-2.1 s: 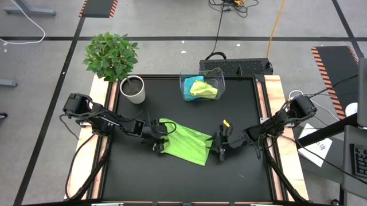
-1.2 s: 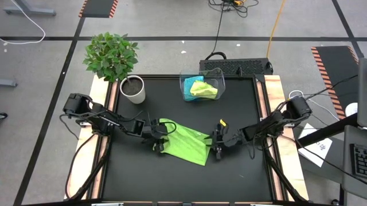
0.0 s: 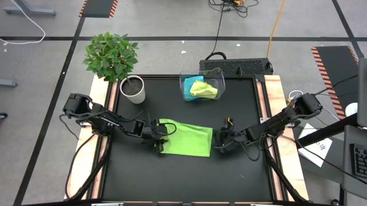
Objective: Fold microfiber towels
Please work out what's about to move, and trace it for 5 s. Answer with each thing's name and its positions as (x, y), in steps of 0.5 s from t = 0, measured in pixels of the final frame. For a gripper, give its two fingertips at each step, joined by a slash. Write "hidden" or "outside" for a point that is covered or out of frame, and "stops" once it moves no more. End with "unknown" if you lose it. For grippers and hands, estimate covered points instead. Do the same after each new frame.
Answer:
left gripper: (168, 141)/(168, 140) (169, 142)/(169, 140) (168, 142)/(168, 141) (167, 143)/(167, 141) (167, 143)/(167, 142) (166, 148)/(166, 146) (165, 158)/(165, 156) (164, 156)/(165, 153) (165, 149)/(166, 145) (166, 149)/(166, 145) (170, 155)/(170, 150)
right gripper: (213, 133)/(213, 136) (210, 137)/(212, 140) (209, 128)/(210, 131) (206, 128)/(207, 130) (204, 139)/(205, 141) (205, 143)/(206, 144) (205, 137)/(206, 138) (203, 134)/(205, 136) (206, 140)/(207, 142) (208, 138)/(209, 139) (210, 133)/(211, 136)

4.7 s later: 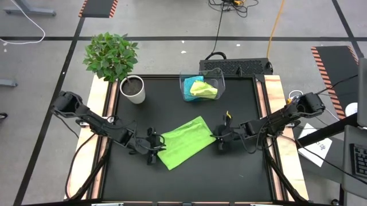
green microfiber towel: (184, 143) (184, 143) (184, 141) (183, 139) (182, 137) (180, 135) stops
left gripper: (166, 149)/(166, 145) (173, 158)/(173, 154) (172, 154)/(173, 151) (172, 151)/(173, 148) (174, 150)/(174, 146) (175, 148)/(175, 144) (175, 144)/(175, 142) (174, 138)/(174, 136) (176, 140)/(177, 136) stops
right gripper: (210, 135)/(211, 136) (210, 132)/(211, 136) (210, 138)/(210, 147) (209, 140)/(209, 150) (206, 134)/(207, 140) (204, 129)/(206, 131) (203, 129)/(205, 134) (206, 144)/(207, 148) (203, 143)/(203, 147) (200, 141)/(200, 146) (198, 139)/(198, 147)

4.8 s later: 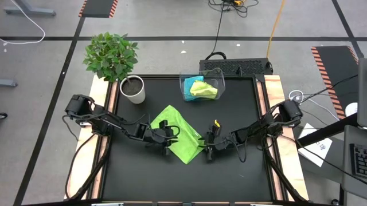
green microfiber towel: (178, 134) (177, 134) (177, 134) (176, 134) (175, 133) (175, 133) (176, 135) (180, 138) (185, 140) (190, 140) (191, 139)
right gripper: (198, 139)/(198, 146) (198, 140)/(198, 147) (199, 141)/(198, 148) (196, 142)/(195, 149) (193, 140)/(193, 148) (194, 140)/(194, 147) (197, 144)/(198, 146) (202, 147)/(203, 149) (206, 147)/(207, 150) (210, 148)/(212, 150) (215, 146)/(216, 149)

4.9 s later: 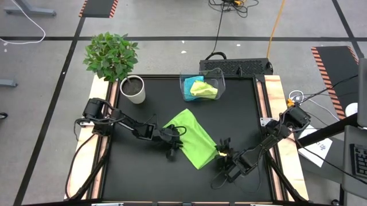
green microfiber towel: (191, 139) (192, 140) (193, 140) (193, 141) (192, 143) (188, 147) (187, 147) (186, 146) (186, 144) (188, 146) (189, 146)
left gripper: (183, 146)/(183, 142) (183, 147)/(183, 143) (183, 147)/(183, 143) (182, 148)/(182, 144) (180, 151)/(181, 147) (175, 152)/(177, 148) (176, 143)/(177, 138) (177, 129)/(177, 125) (176, 126)/(176, 122) (177, 134)/(177, 130) (178, 139)/(178, 135)
right gripper: (215, 146)/(216, 148) (217, 148)/(218, 150) (219, 150)/(219, 152) (220, 152)/(220, 154) (217, 151)/(217, 153) (210, 150)/(211, 154) (202, 144)/(202, 149) (199, 140)/(200, 144) (199, 136)/(200, 141) (201, 142)/(202, 147) (204, 154)/(202, 160)

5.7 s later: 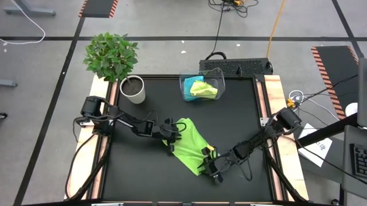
left gripper: (181, 139)/(181, 135) (182, 138)/(182, 134) (182, 137)/(182, 133) (182, 137)/(182, 133) (182, 136)/(182, 132) (182, 135)/(182, 131) (182, 137)/(182, 133) (182, 149)/(183, 145) (183, 157)/(184, 152) (183, 154)/(184, 150) (182, 153)/(182, 150)
right gripper: (198, 167)/(199, 172) (198, 167)/(199, 173) (197, 167)/(198, 173) (198, 171)/(198, 175) (198, 177)/(198, 179) (197, 178)/(197, 181) (198, 161)/(199, 166) (202, 149)/(203, 154) (207, 142)/(207, 147) (209, 146)/(210, 151) (205, 156)/(206, 160)

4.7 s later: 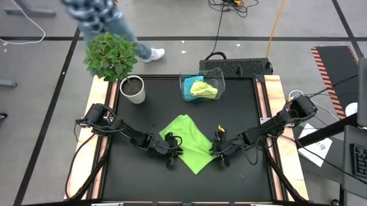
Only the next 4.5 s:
green microfiber towel: (189, 144) (187, 145) (183, 141) stops
left gripper: (183, 153)/(183, 150) (181, 153)/(181, 149) (173, 150)/(174, 147) (171, 155)/(171, 150) (168, 162)/(165, 154) (165, 169)/(160, 158) (167, 167)/(168, 159) (169, 168)/(172, 161) (171, 167)/(172, 162) (172, 163)/(173, 160)
right gripper: (209, 150)/(210, 154) (202, 161)/(204, 164) (198, 165)/(199, 169) (196, 164)/(198, 168) (195, 157)/(197, 162) (193, 149)/(196, 156) (192, 146)/(194, 153) (192, 144)/(194, 150) (192, 144)/(194, 150) (193, 150)/(196, 156)

